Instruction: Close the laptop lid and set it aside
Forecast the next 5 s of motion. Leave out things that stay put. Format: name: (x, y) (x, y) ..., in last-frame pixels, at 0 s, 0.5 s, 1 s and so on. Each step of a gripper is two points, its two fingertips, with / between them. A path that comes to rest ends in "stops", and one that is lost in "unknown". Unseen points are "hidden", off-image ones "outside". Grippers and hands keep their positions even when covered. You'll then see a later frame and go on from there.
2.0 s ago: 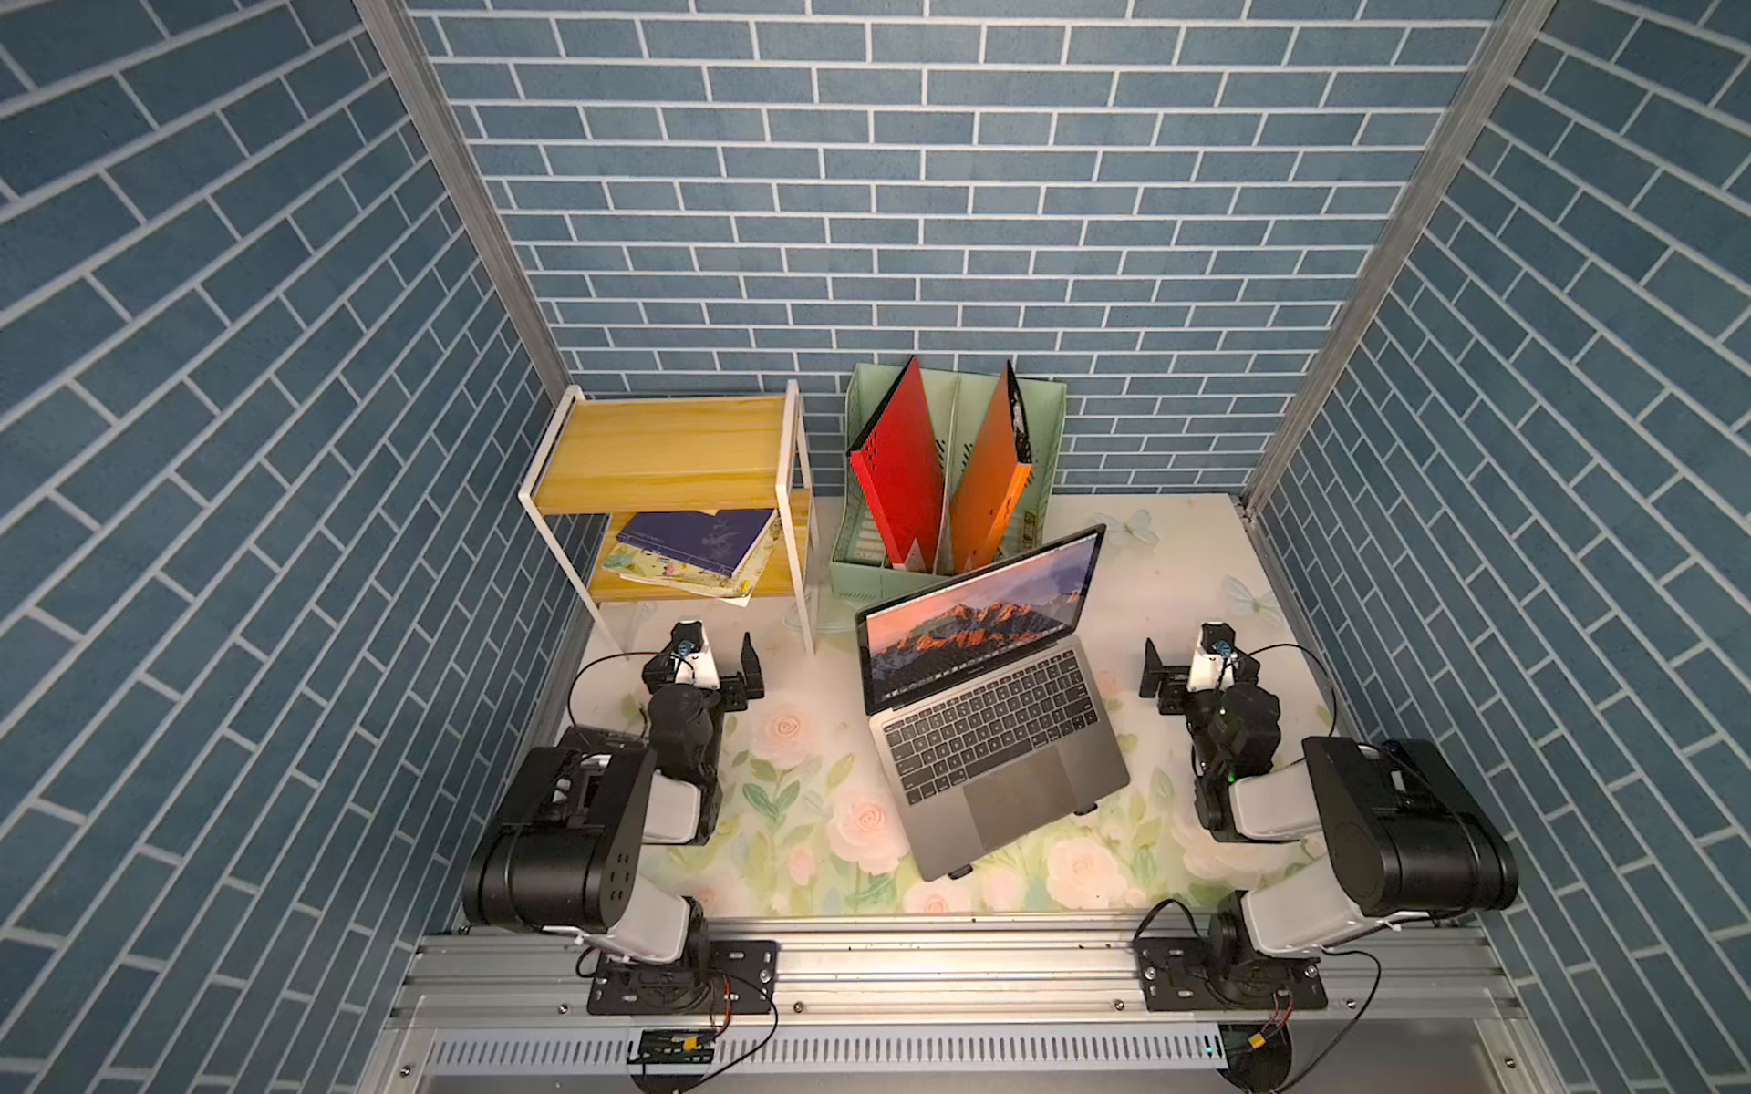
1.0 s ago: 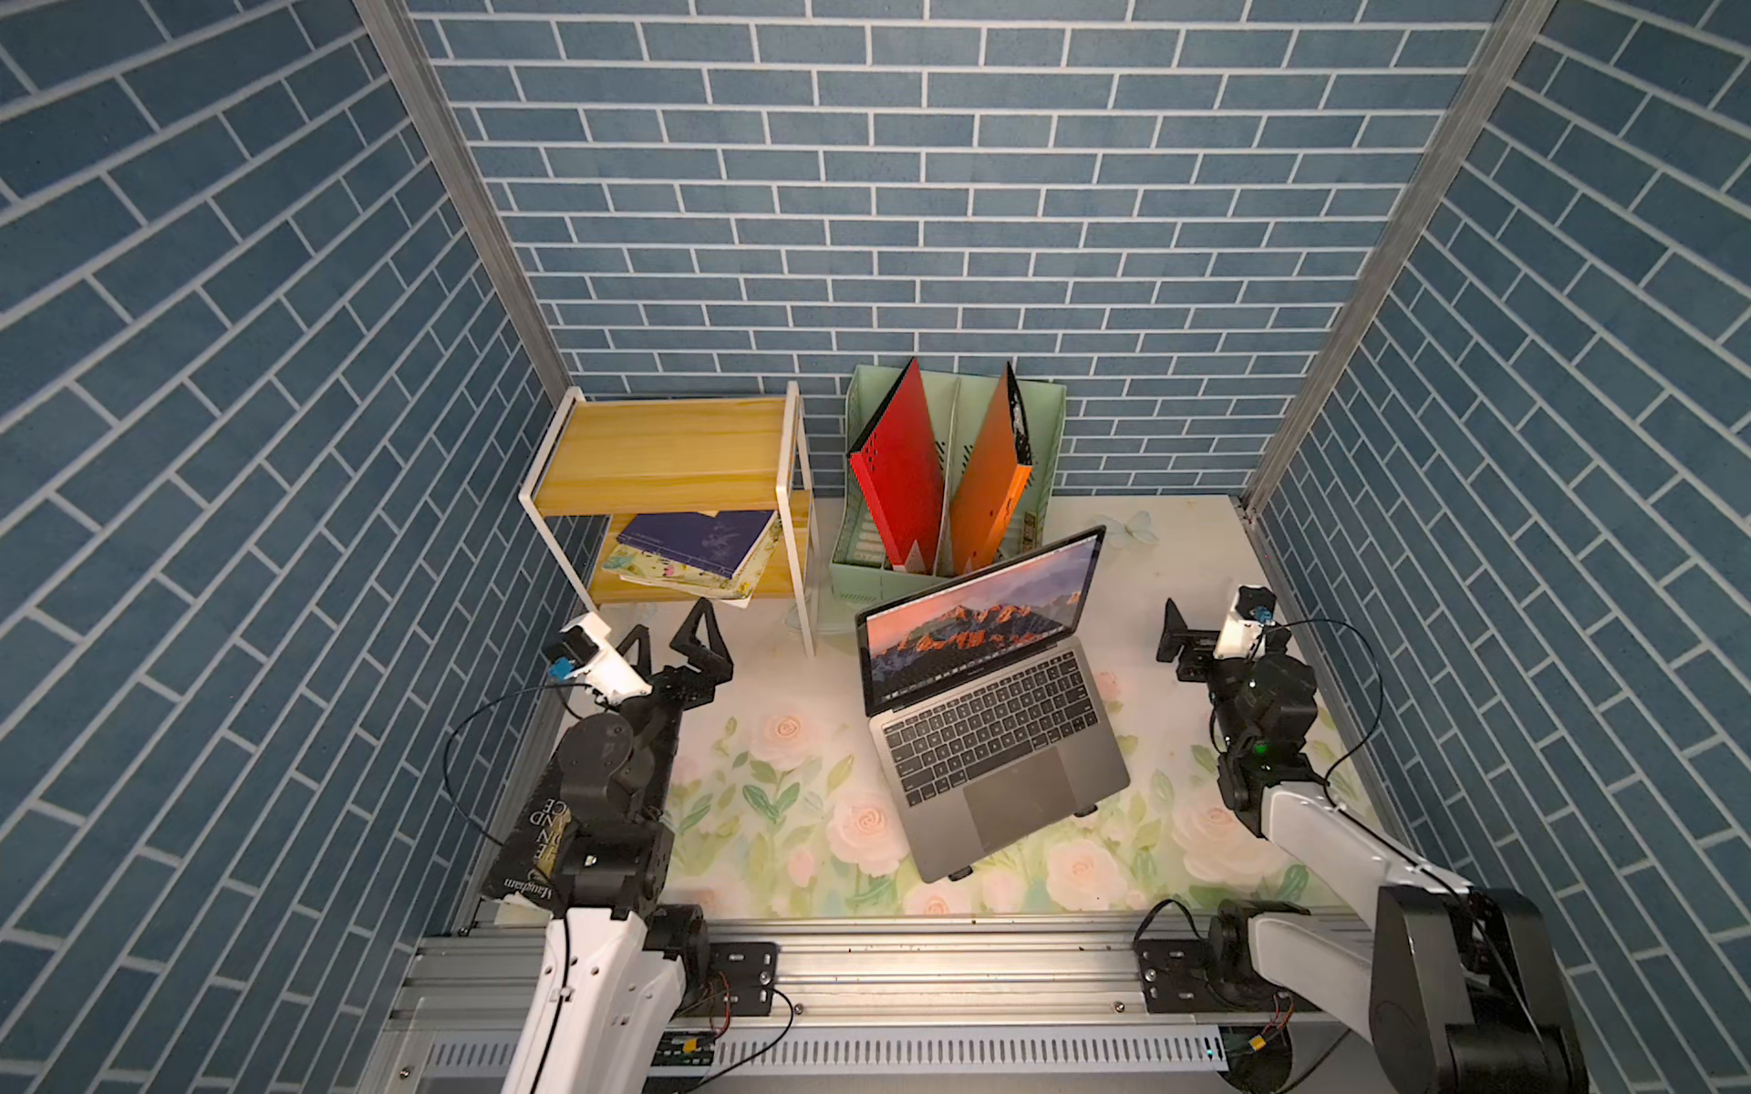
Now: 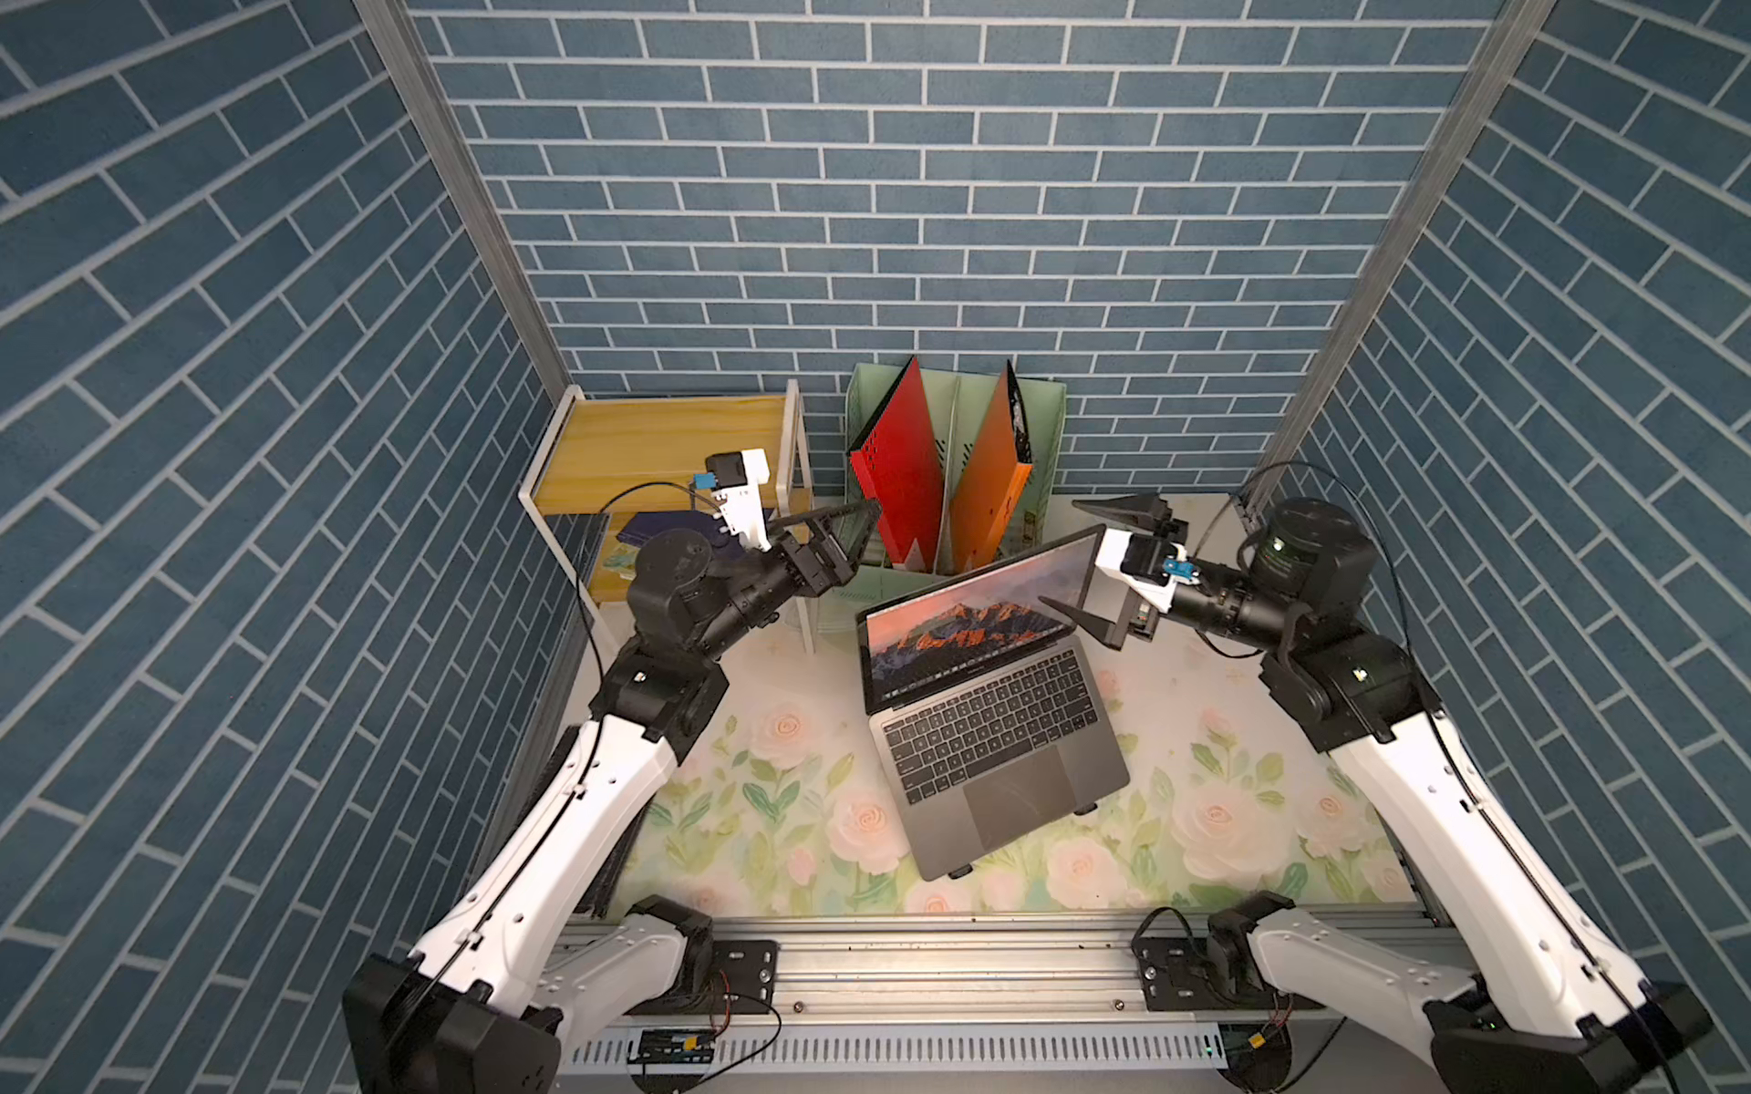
grey laptop: (988, 700) (988, 700) (988, 701) (994, 720) (1000, 736) (1001, 738) (1001, 738) (1001, 746) stops
left gripper: (856, 503)/(881, 506) (858, 502)/(880, 507) (851, 517)/(870, 520) (851, 518)/(870, 521) (899, 539)/(914, 542) (927, 570)/(941, 573) (925, 569)/(939, 572) (937, 593)/(948, 598) (975, 641)/(983, 649) (950, 662)/(961, 668) (899, 672)/(908, 680)
right gripper: (1040, 596)/(1072, 503) (994, 608)/(983, 534) (973, 616)/(962, 553) (998, 662)/(988, 600) (1025, 742)/(1036, 657) (1036, 638)/(1040, 615) (1009, 631)/(1009, 617) (1031, 677)/(1031, 666) (1051, 769)/(1051, 758) (1039, 786)/(1039, 775) (1037, 785)/(1037, 774)

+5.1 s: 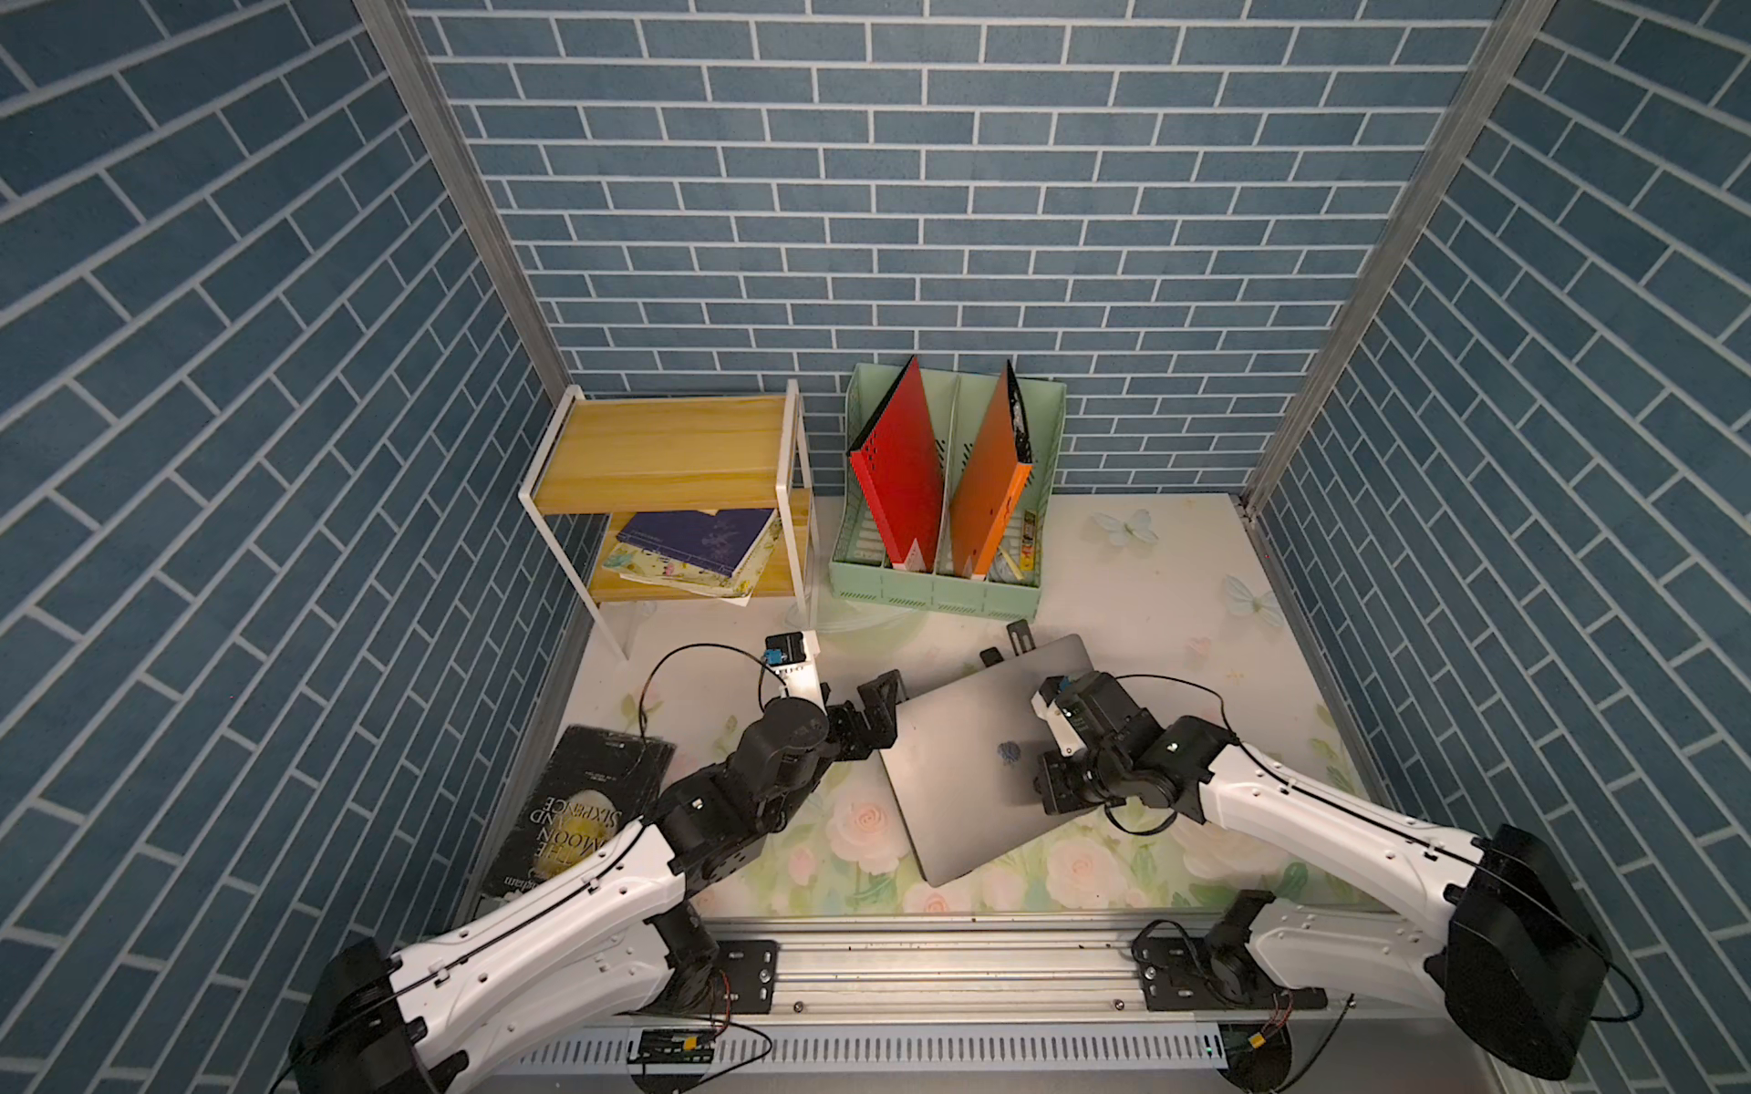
grey laptop: (1004, 755) (1004, 755) (1004, 755) (1004, 755) (1000, 757) (994, 761) (996, 763) (993, 728) (990, 672) (942, 487) (748, 315)
left gripper: (892, 673)/(900, 681) (879, 703)/(887, 714) (887, 762)/(892, 773) (914, 789)/(913, 800) (926, 791)/(920, 802) (928, 779)/(923, 790) (947, 755)/(941, 766) (939, 725)/(935, 736) (931, 678)/(929, 690) (883, 524)/(881, 538) (705, 374)/(706, 390)
right gripper: (1037, 785)/(1037, 774) (1045, 774)/(1046, 763) (1080, 701)/(1084, 691) (1077, 692)/(1082, 683) (1068, 705)/(1073, 697) (1064, 709)/(1070, 701) (1064, 711)/(1070, 703) (1094, 651)/(1101, 643) (1136, 591)/(1144, 583) (1221, 563)/(1229, 555) (1210, 572)/(1218, 564)

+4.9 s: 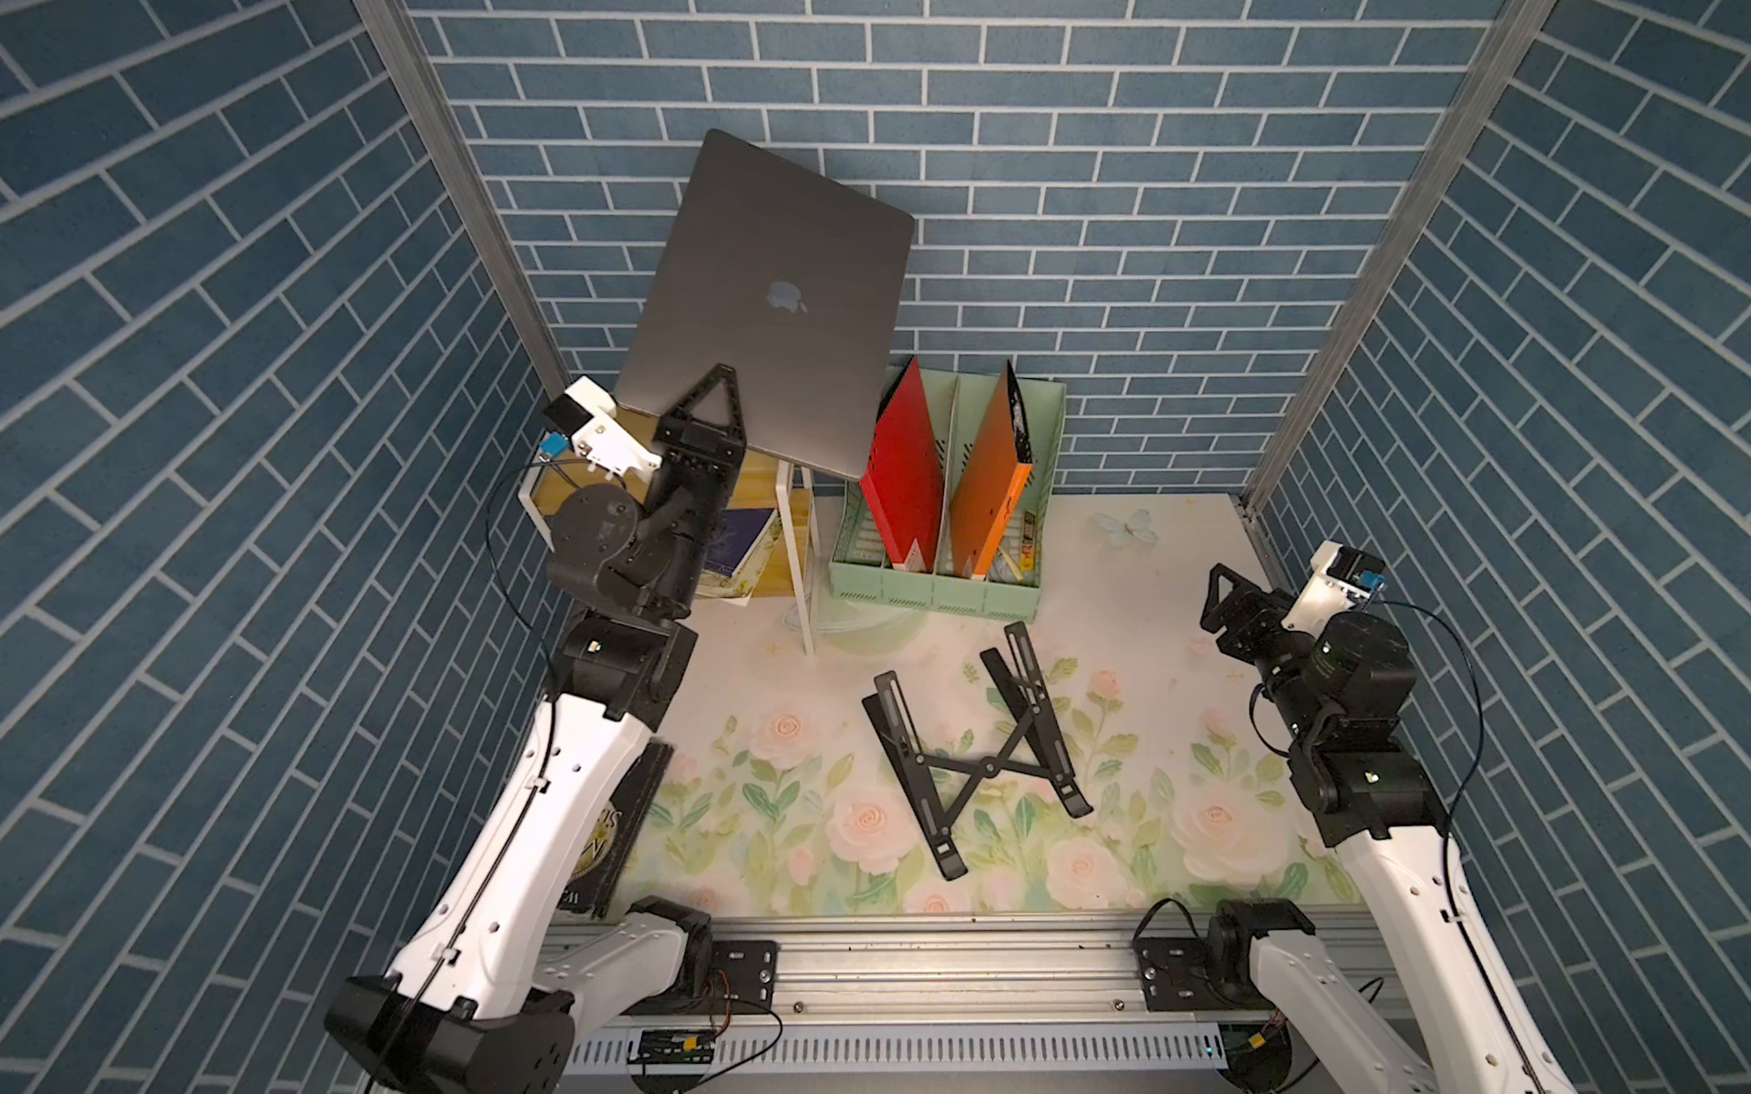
grey laptop: (771, 304) (654, 360) (669, 401) (664, 439) (681, 449) stops
left gripper: (728, 366)/(728, 383) (615, 405)/(620, 419) (627, 440)/(630, 453) (627, 477)/(631, 491) (648, 487)/(651, 501) (645, 476)/(657, 511) (610, 499)/(626, 527) (650, 563)/(672, 573) (729, 634)/(774, 635) (791, 673)/(873, 695) (685, 680)/(768, 671)
right gripper: (1212, 572)/(1220, 563) (1202, 574)/(1210, 566) (1198, 574)/(1206, 566) (1196, 574)/(1204, 566) (1194, 576)/(1202, 568) (1195, 579)/(1203, 571) (1189, 586)/(1197, 578) (1163, 584)/(1186, 576) (1155, 603)/(1211, 596) (1212, 665)/(1289, 676) (1198, 662)/(1273, 673)

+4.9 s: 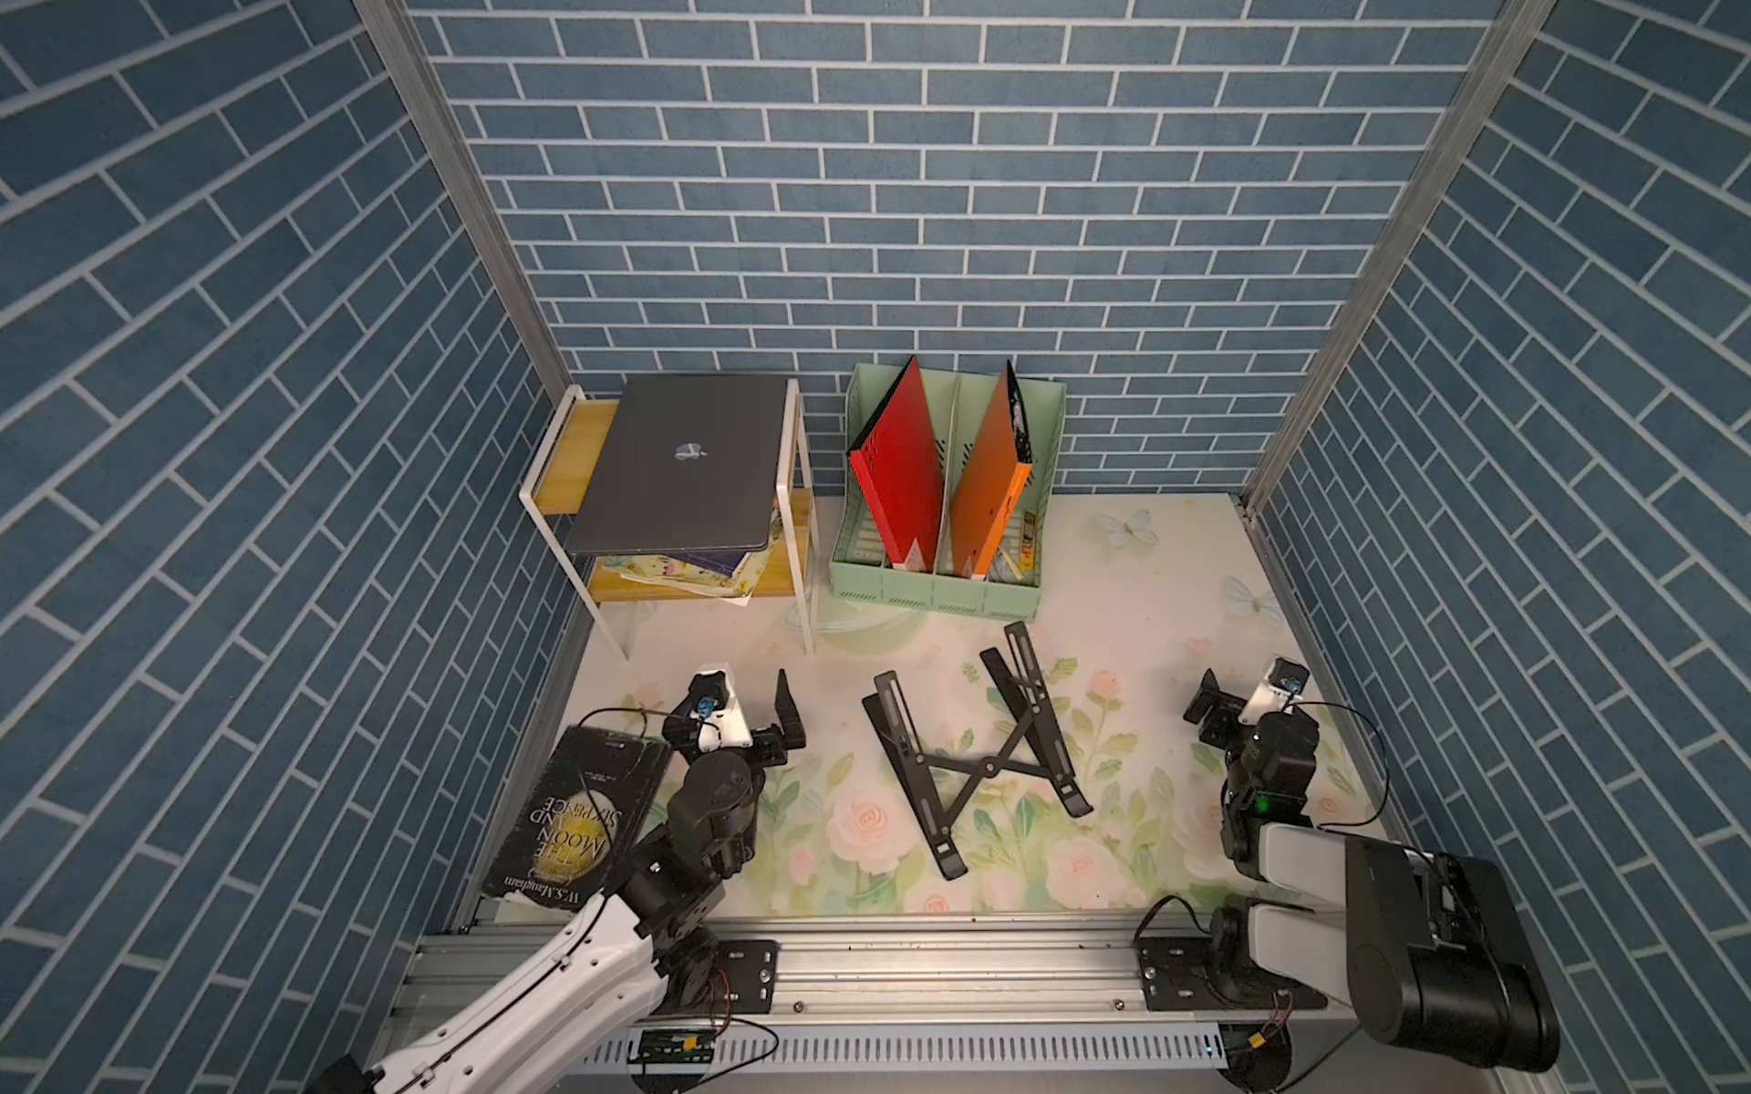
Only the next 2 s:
left gripper: (698, 676)/(783, 670) (635, 700)/(711, 675) (652, 650)/(724, 641) (665, 633)/(738, 632) (667, 632)/(741, 632)
right gripper: (1209, 667)/(1283, 681) (1155, 640)/(1231, 643) (1157, 640)/(1231, 641) (1163, 658)/(1241, 658) (1168, 661)/(1245, 663)

